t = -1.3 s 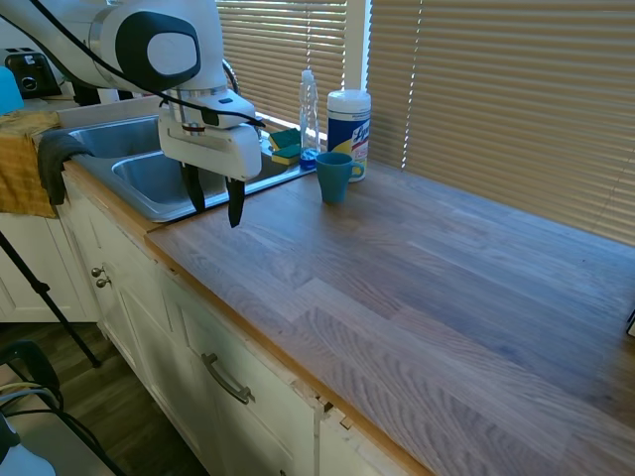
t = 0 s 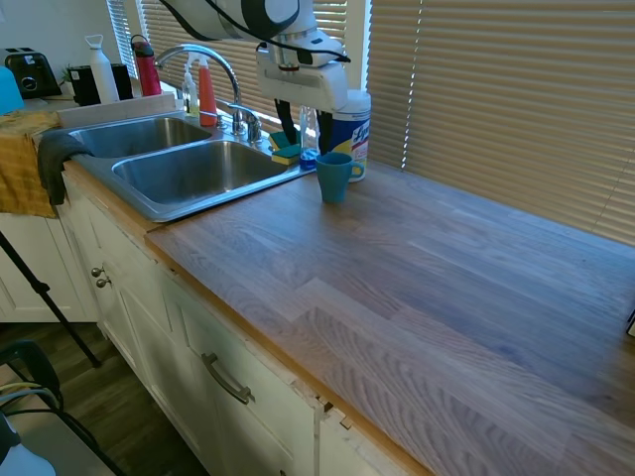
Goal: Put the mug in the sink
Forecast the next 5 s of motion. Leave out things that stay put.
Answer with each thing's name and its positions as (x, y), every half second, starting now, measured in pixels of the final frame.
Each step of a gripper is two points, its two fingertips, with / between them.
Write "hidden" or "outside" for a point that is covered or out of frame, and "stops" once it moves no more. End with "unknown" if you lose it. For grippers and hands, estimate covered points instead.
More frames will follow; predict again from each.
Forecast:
teal mug: (335, 177) (335, 177) (335, 177) (335, 177) (333, 176) (327, 173) (306, 164) (258, 154) (228, 148) hidden hidden
robot gripper: (293, 144)/(323, 155) (304, 156)/(332, 168) (315, 168)/(341, 181) (325, 178)/(347, 191) (330, 181)/(340, 189) (331, 180)/(335, 183) (314, 170)/(318, 173) (266, 158)/(270, 161) (235, 160)/(239, 163) (231, 184)/(235, 187) (227, 208)/(231, 211)

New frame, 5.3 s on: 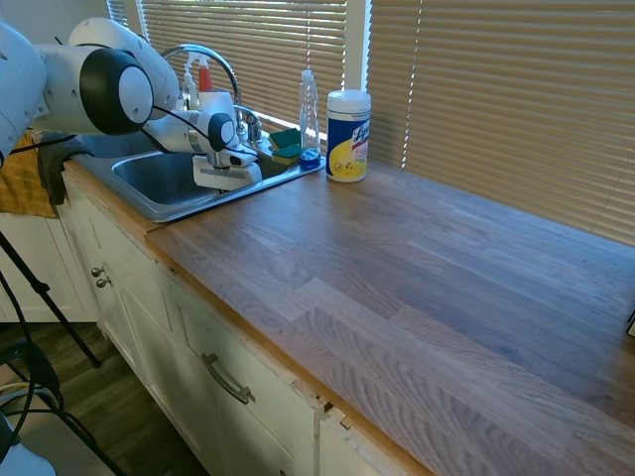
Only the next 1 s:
robot gripper: (225, 220)/(229, 223) (222, 214)/(236, 219) (218, 207)/(243, 214)

